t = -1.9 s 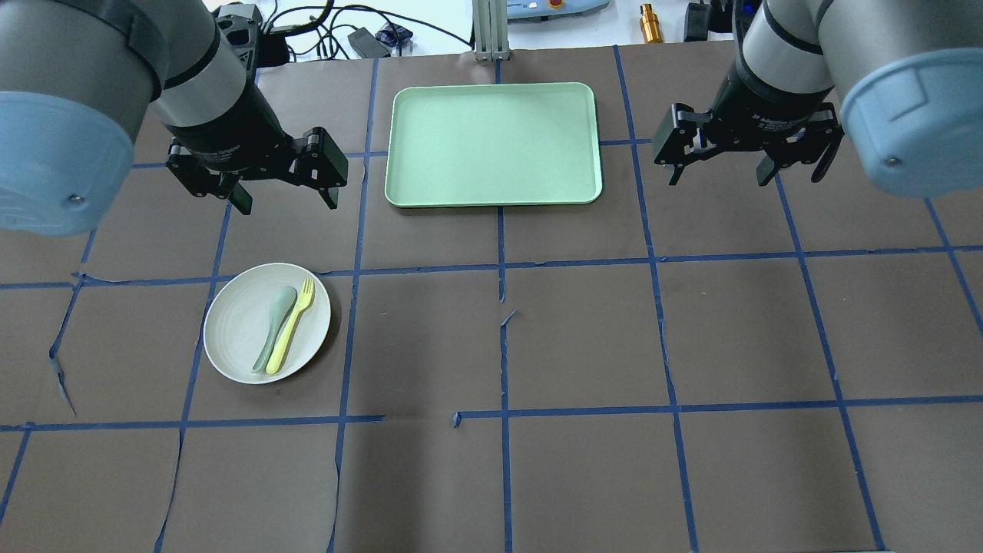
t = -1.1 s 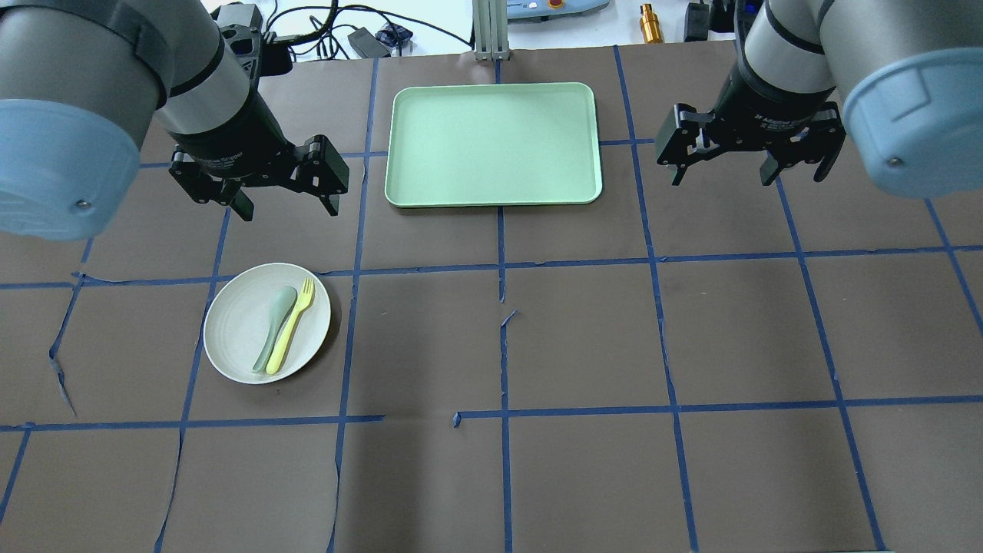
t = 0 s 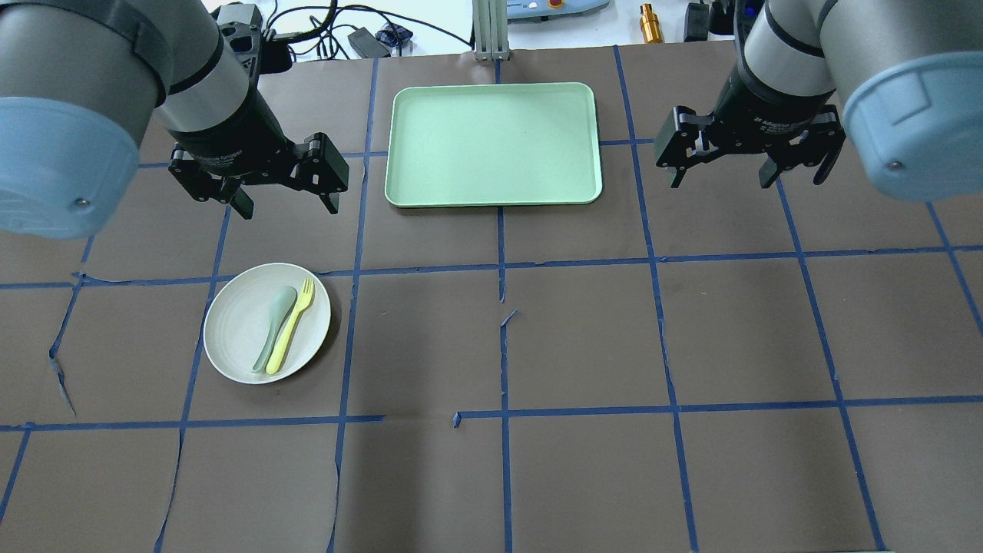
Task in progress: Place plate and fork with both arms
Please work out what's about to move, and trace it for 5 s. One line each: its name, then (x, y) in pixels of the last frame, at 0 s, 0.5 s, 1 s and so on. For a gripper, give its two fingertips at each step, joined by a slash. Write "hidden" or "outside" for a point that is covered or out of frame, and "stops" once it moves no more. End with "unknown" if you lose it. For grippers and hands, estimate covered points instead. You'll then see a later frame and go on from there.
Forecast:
white round plate: (267, 323) (267, 323) (267, 323) (267, 323) (267, 323) (268, 321) (299, 287) (346, 235) (424, 158) (450, 146) (475, 134)
yellow plastic fork: (290, 326) (290, 326) (290, 326) (290, 326) (290, 326) (290, 324) (322, 291) (368, 238) (444, 159) (468, 148) (492, 137)
pale green spoon: (276, 326) (276, 326) (276, 326) (276, 326) (276, 326) (276, 324) (306, 292) (352, 240) (429, 165) (452, 154) (476, 142)
robot's left gripper: (255, 212)/(332, 206) (244, 218)/(321, 211) (161, 266)/(225, 260) (163, 318)/(213, 316) (185, 331)/(222, 330) (207, 327)/(212, 327) (240, 292)/(242, 291) (306, 230)/(309, 229) (377, 155)/(380, 154) (423, 129)/(425, 128) (440, 138)/(442, 137)

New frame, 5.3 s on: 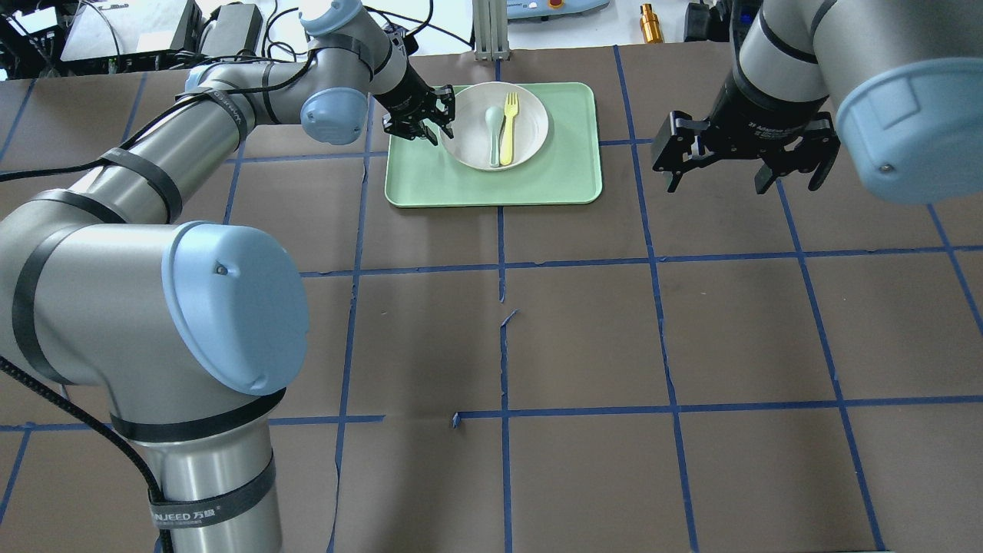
robot's left gripper: (432, 138)/(447, 131) (351, 155)/(401, 142) (267, 177)/(334, 173) (244, 187)/(319, 183) (243, 196)/(319, 192) (247, 198)/(322, 194) (246, 200)/(321, 196) stops
robot's right gripper: (675, 184)/(757, 186) (675, 184)/(757, 186) (675, 184)/(757, 186) (678, 184)/(760, 185) (662, 170)/(741, 171) (573, 109)/(635, 108) (523, 104)/(572, 105) (509, 120)/(540, 123) (506, 128)/(530, 131) stops

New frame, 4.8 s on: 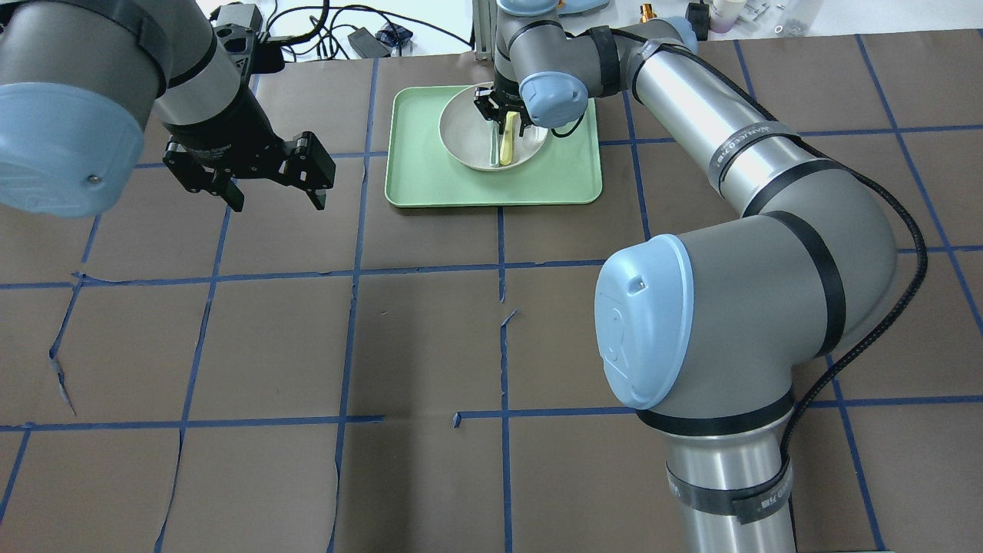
yellow plastic fork: (508, 129) (508, 129) (513, 123) (518, 116) (542, 122) (571, 132) (568, 139) stops
robot's right gripper: (508, 129)/(526, 131) (508, 132)/(526, 135) (513, 133)/(522, 135) (516, 120)/(524, 122) (557, 126)/(566, 126) (571, 136)/(579, 137) (568, 144)/(577, 144) (566, 145)/(587, 145) (594, 131)/(650, 125) (639, 191)/(710, 184) (657, 175)/(739, 168)

